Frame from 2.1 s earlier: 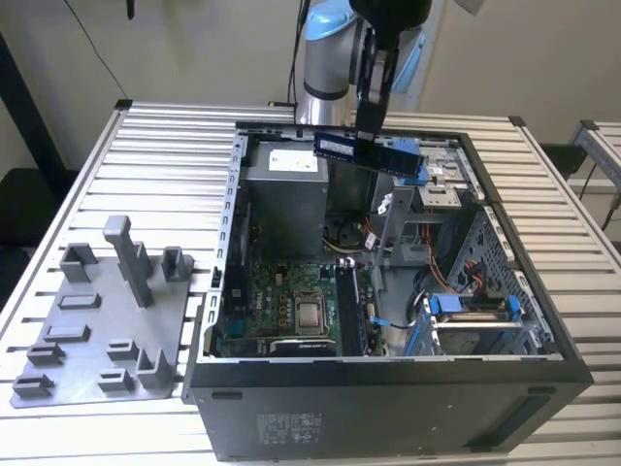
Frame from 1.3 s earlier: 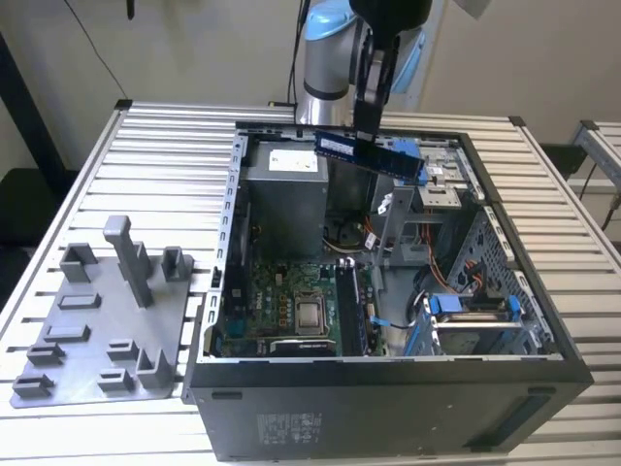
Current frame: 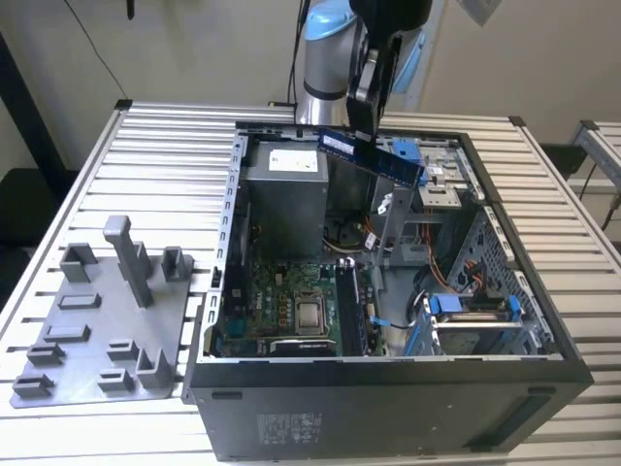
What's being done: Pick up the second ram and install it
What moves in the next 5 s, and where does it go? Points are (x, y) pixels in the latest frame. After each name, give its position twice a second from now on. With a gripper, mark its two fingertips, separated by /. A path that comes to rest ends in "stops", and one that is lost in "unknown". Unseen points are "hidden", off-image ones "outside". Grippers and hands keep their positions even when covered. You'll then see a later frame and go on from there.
RAM stick: (370, 157) (370, 158) (371, 158) (371, 159) (371, 160) (371, 161) (371, 162) (371, 164) (370, 166) (370, 169) (370, 172)
black two-finger gripper: (367, 152)/(363, 157) (367, 153)/(363, 157) (368, 153)/(363, 157) (368, 154)/(363, 158) (369, 155)/(363, 159) (369, 156)/(363, 160) (369, 157)/(364, 160) (370, 159)/(364, 162) (370, 161)/(364, 163) stops

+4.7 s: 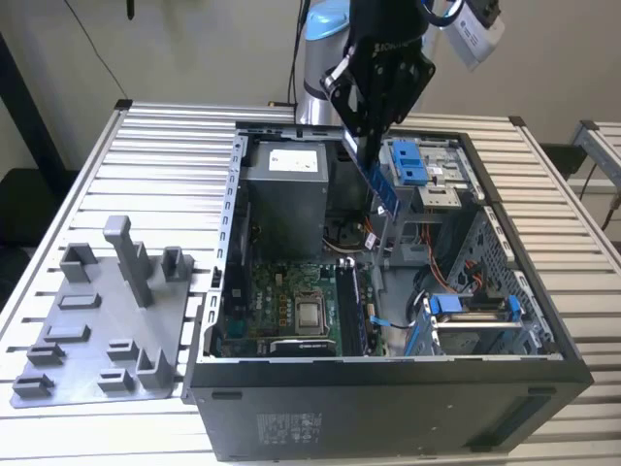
RAM stick: (370, 170) (370, 173) (370, 176) (370, 179) (370, 181) (369, 183) (368, 189) (367, 197) (365, 205) (364, 213) (363, 217)
black two-finger gripper: (370, 164)/(364, 166) (370, 167)/(364, 169) (370, 170)/(364, 171) (370, 172)/(364, 173) (370, 173)/(364, 174) (370, 175)/(364, 176) (369, 181)/(362, 182) (368, 189)/(361, 190) (366, 196)/(360, 197) (366, 204)/(359, 205) (365, 208)/(358, 209)

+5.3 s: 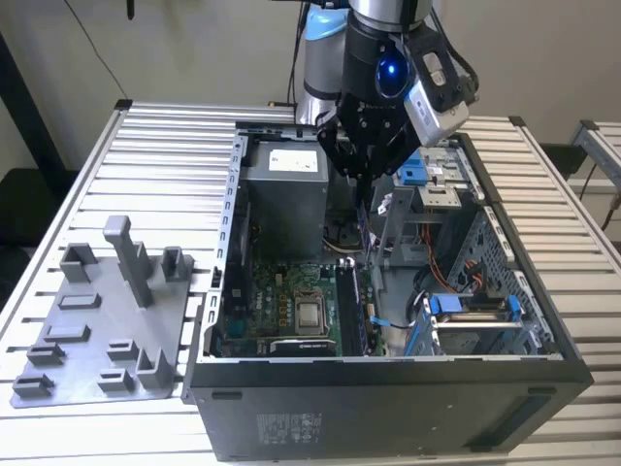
RAM stick: (363, 219) (362, 225) (362, 231) (361, 236) (360, 241) (358, 246) (357, 251) (355, 257) (353, 263) (352, 268) (351, 274)
black two-finger gripper: (364, 211)/(357, 212) (364, 217)/(357, 218) (364, 222)/(357, 223) (363, 227)/(356, 228) (361, 232)/(355, 233) (360, 237)/(354, 238) (359, 242)/(352, 243) (357, 248)/(351, 249) (355, 254)/(350, 255) (354, 259)/(348, 260) (353, 265)/(347, 266)

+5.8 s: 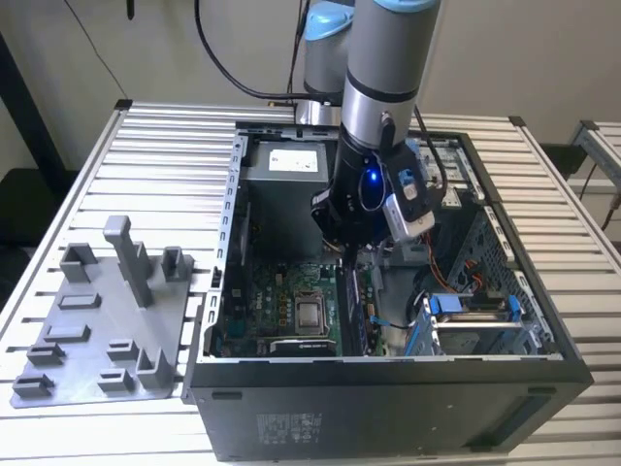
RAM stick: (349, 282) (349, 287) (347, 292) (347, 295) (346, 297) (346, 300) (346, 303) (346, 306) stops
black two-finger gripper: (351, 274)/(345, 275) (351, 279)/(345, 280) (349, 283)/(343, 284) (349, 287)/(343, 287) (348, 288)/(343, 289) (348, 291)/(343, 292) (348, 294)/(342, 295) (348, 297)/(342, 298) stops

